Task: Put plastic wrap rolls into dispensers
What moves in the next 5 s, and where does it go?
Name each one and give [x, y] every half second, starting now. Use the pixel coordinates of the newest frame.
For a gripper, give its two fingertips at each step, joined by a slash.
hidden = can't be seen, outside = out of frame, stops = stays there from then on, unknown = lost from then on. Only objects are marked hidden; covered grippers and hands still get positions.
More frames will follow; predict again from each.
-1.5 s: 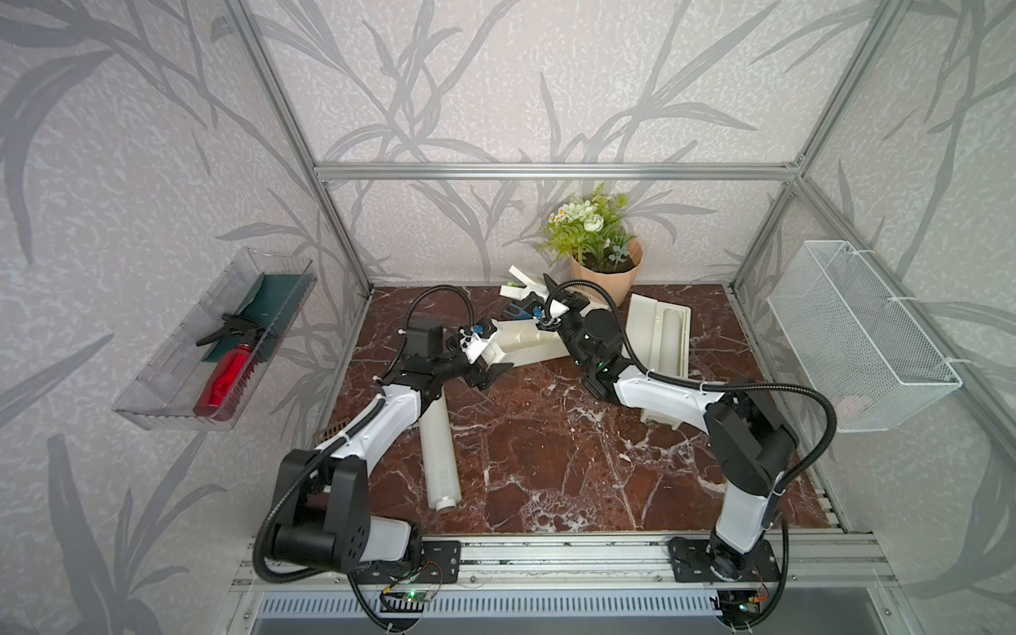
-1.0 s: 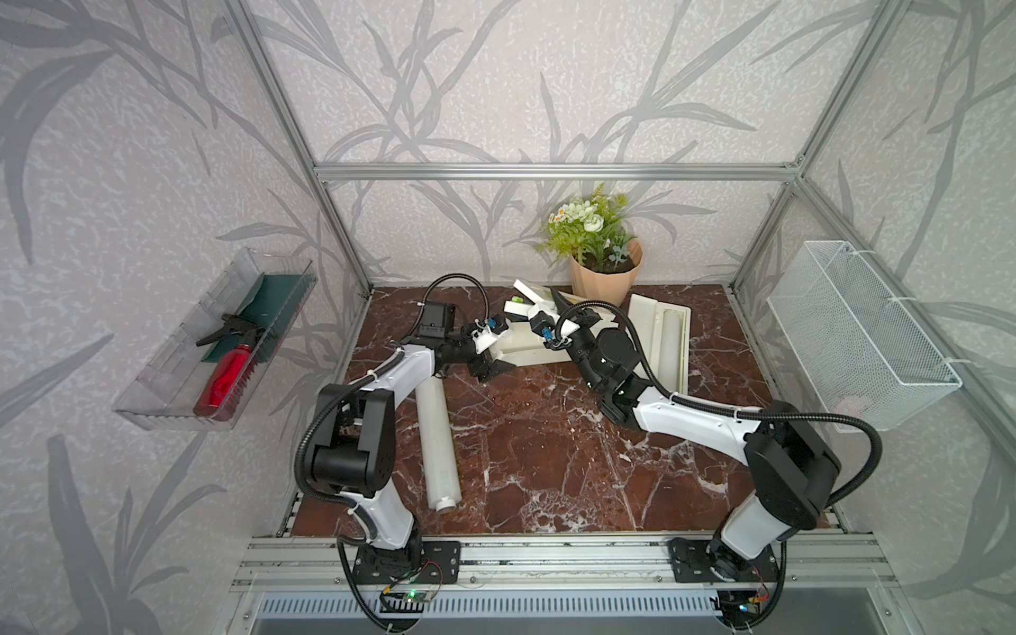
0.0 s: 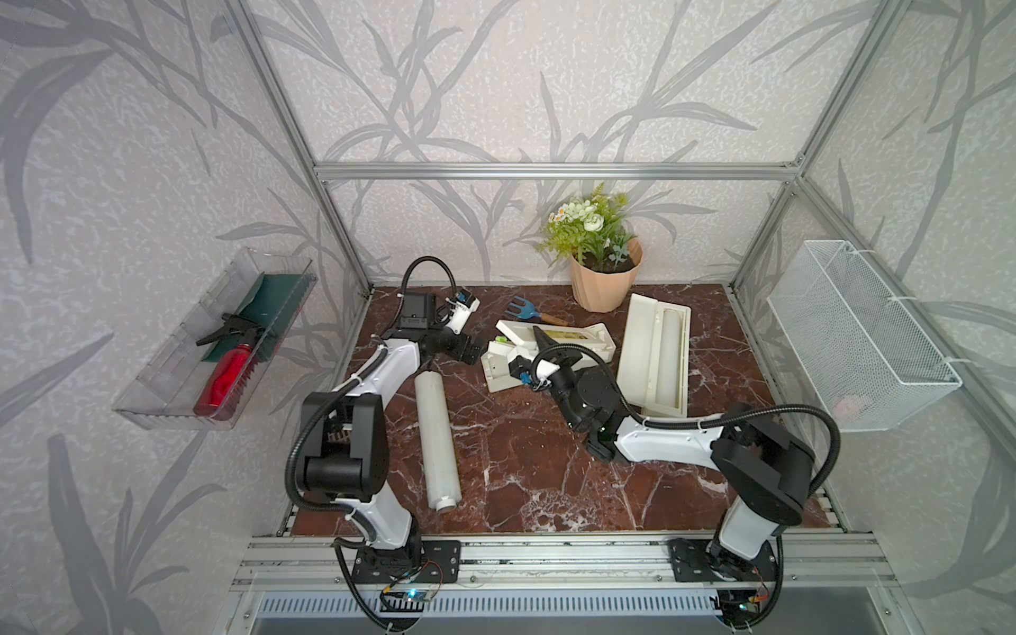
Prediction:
cream dispenser lid with yellow label: [554, 343] [544, 360] [533, 378] [531, 396] [548, 414] [548, 418] [541, 419] [541, 420] [542, 422] [535, 413] [535, 414]
white plastic wrap roll: [437, 440] [437, 440] [437, 440] [437, 440] [437, 440] [437, 440] [437, 440] [440, 438] [443, 436] [445, 421] [447, 409]
robot's left gripper: [462, 330]/[491, 346] [429, 333]/[467, 331] [427, 346]/[464, 341] [410, 351]/[449, 342] [404, 352]/[444, 343] [396, 376]/[436, 361] [409, 415]/[445, 397] [420, 426]/[447, 412] [424, 424]/[450, 411] [430, 405]/[455, 395] [431, 397]/[457, 389]
robot's right gripper: [532, 332]/[537, 328] [518, 371]/[522, 367] [486, 364]/[489, 360] [493, 401]/[496, 398] [506, 421]/[516, 401] [506, 434]/[519, 407] [510, 445]/[529, 409] [517, 445]/[536, 407] [525, 447]/[547, 410] [546, 464]/[569, 428] [540, 407]/[570, 380]

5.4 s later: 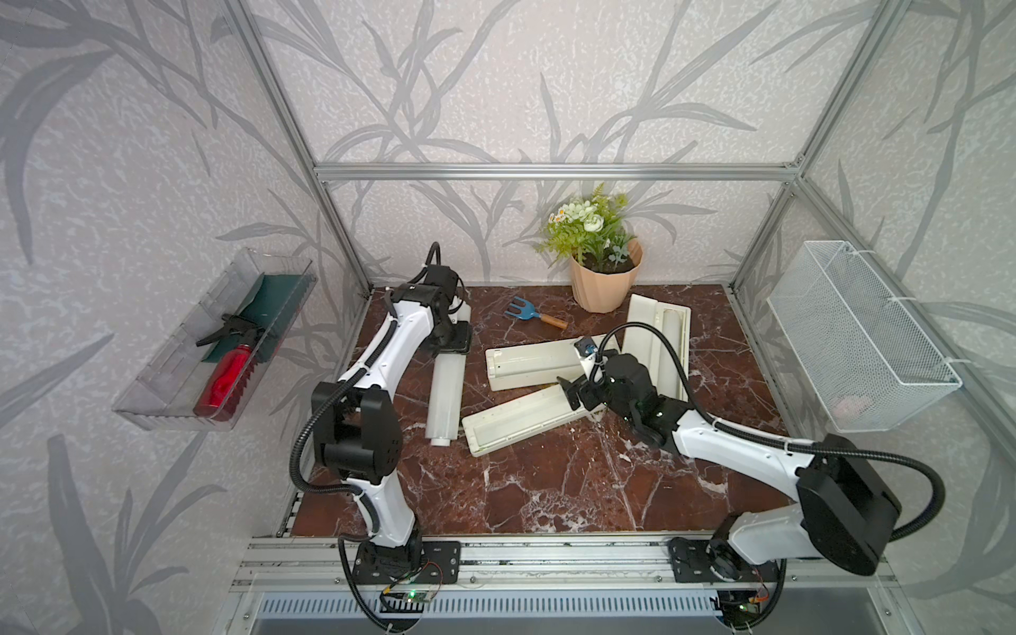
white plastic wrap roll: [449, 375] [502, 340] [518, 334] [537, 336] [540, 347] stops
robot's left gripper: [442, 350]/[469, 350] [505, 312]/[527, 327] [532, 300]/[548, 321] [559, 302]/[573, 324] [560, 324]/[571, 347] [555, 338]/[563, 361] [555, 338]/[563, 361] [555, 331]/[564, 359] [559, 316]/[568, 343] [563, 361]/[571, 374] [563, 382]/[569, 391]
robot's right gripper: [560, 376]/[593, 354] [615, 348]/[653, 336] [633, 346]/[672, 339] [649, 343]/[691, 339] [652, 344]/[694, 340] [645, 347]/[685, 343] [641, 347]/[679, 343] [637, 348]/[675, 344] [635, 350]/[672, 345] [634, 355]/[671, 350] [644, 360]/[682, 355]

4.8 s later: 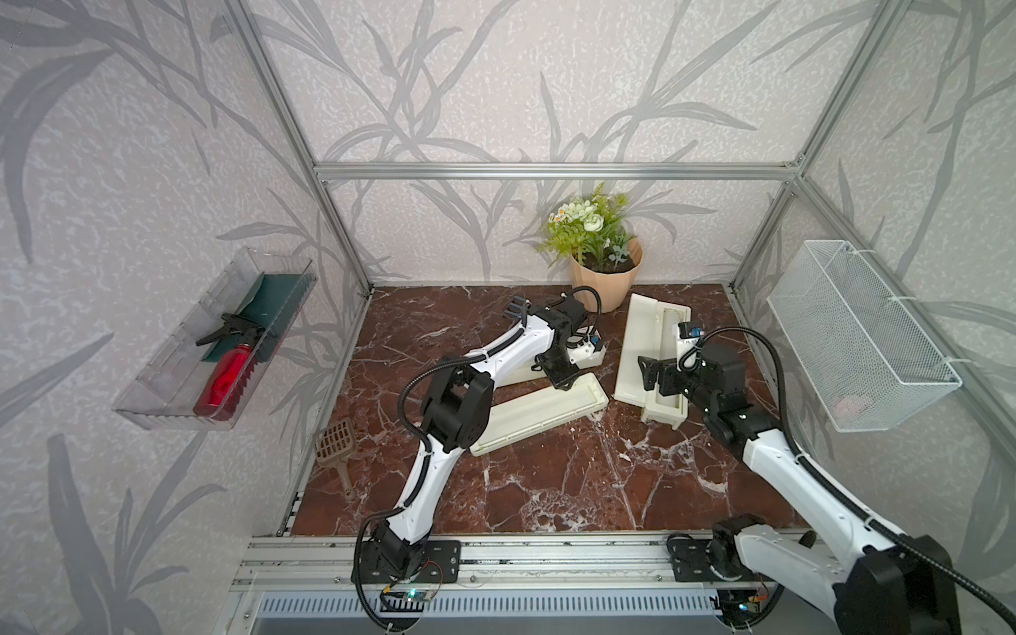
cream dispenser lid with yellow label: [535, 414] [535, 410] [535, 405] [535, 400] [540, 384] [549, 354] [554, 344] [569, 321] [579, 306] [586, 297] [587, 290]
robot's left gripper: [562, 378]/[570, 390] [567, 383]/[570, 388] [566, 385]/[567, 386] [560, 362]/[561, 363] [563, 344]/[563, 345] [569, 315]/[569, 316] [574, 305]/[574, 306] [588, 280]/[589, 281] [596, 268]/[597, 269] [599, 262]/[600, 263] [602, 253]/[603, 254]
robot's right gripper: [641, 358]/[678, 353] [645, 362]/[683, 358] [642, 363]/[680, 359] [622, 366]/[655, 358] [605, 361]/[631, 350] [594, 343]/[614, 331] [593, 334]/[613, 319] [606, 326]/[626, 307] [606, 299]/[623, 280] [610, 310]/[630, 291] [617, 288]/[629, 274]

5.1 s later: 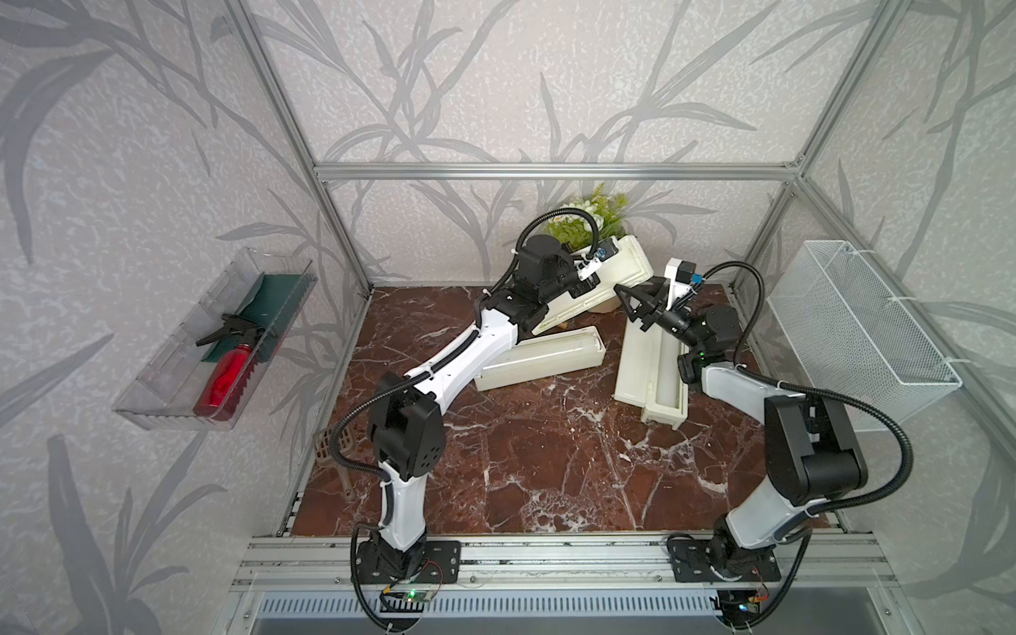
cream dispenser lid with yellow label: [587, 289] [587, 286] [575, 287] [567, 295] [563, 292] [559, 306] [565, 316] [560, 324] [550, 328] [539, 332] [535, 336]
robot's left gripper: [603, 252]/[604, 253] [596, 245]/[604, 256] [545, 241]/[568, 262] [514, 262]/[543, 275] [479, 281]/[510, 288] [432, 301]/[463, 297] [432, 319]/[461, 312] [431, 339]/[458, 330] [426, 356]/[451, 345] [439, 366]/[457, 356] [456, 368]/[462, 363]
robot's right gripper: [616, 288]/[625, 276] [611, 285]/[618, 278] [589, 286]/[598, 278] [571, 296]/[581, 285] [570, 295]/[581, 285] [550, 307]/[560, 296] [549, 315]/[558, 304] [535, 323]/[543, 313] [524, 331]/[532, 320] [505, 343]/[512, 332] [503, 342]/[510, 332]

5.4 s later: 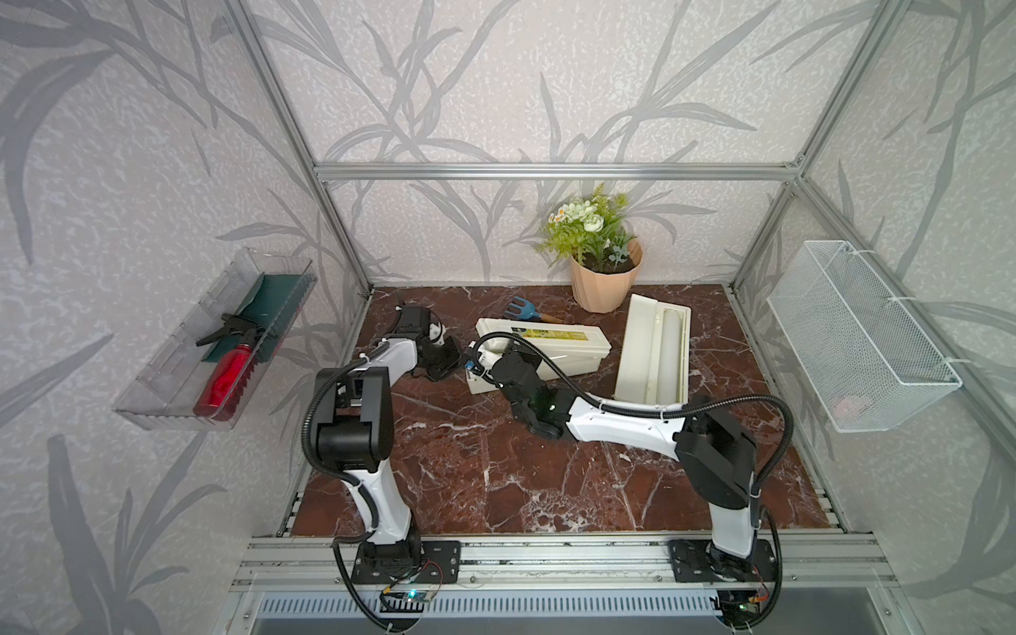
robot's left gripper: [468, 364]/[471, 361] [470, 364]/[478, 357] [448, 354]/[461, 342] stops
robot's right gripper: [507, 345]/[513, 335] [507, 355]/[511, 344] [499, 362]/[504, 351] [485, 390]/[496, 368] [482, 401]/[501, 367] [509, 377]/[523, 339] [524, 368]/[523, 335] [530, 371]/[529, 337] [526, 373]/[524, 340] stops

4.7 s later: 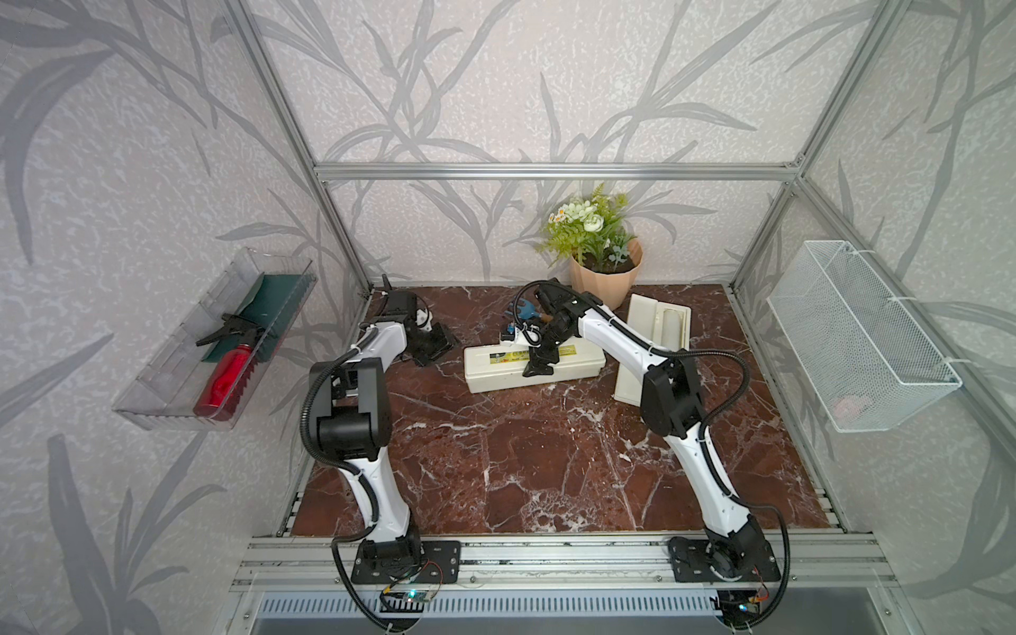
cream dispenser lid with yellow label: [535, 356] [533, 356] [533, 356] [537, 352] [544, 350] [546, 349] [546, 349] [546, 349] [535, 346] [506, 344] [506, 344]
cream dispenser base: [535, 367] [533, 367] [533, 367] [537, 363] [544, 361] [546, 360] [546, 360] [546, 360] [535, 357] [506, 354] [506, 354]
robot's left gripper: [445, 356]/[460, 344] [449, 356]/[466, 344] [460, 359]/[483, 348] [470, 361]/[484, 353] [470, 355]/[484, 348] [470, 354]/[484, 346] [471, 350]/[490, 342] [470, 350]/[489, 342] [459, 349]/[479, 340] [439, 349]/[460, 339] [439, 349]/[459, 338]
robot's right gripper: [522, 372]/[521, 342] [520, 372]/[518, 340] [519, 373]/[518, 341] [520, 371]/[520, 339] [526, 353]/[539, 334] [537, 334]/[558, 321] [573, 337]/[606, 332] [585, 347]/[621, 347] [564, 351]/[598, 351] [541, 350]/[571, 354] [545, 347]/[570, 357]

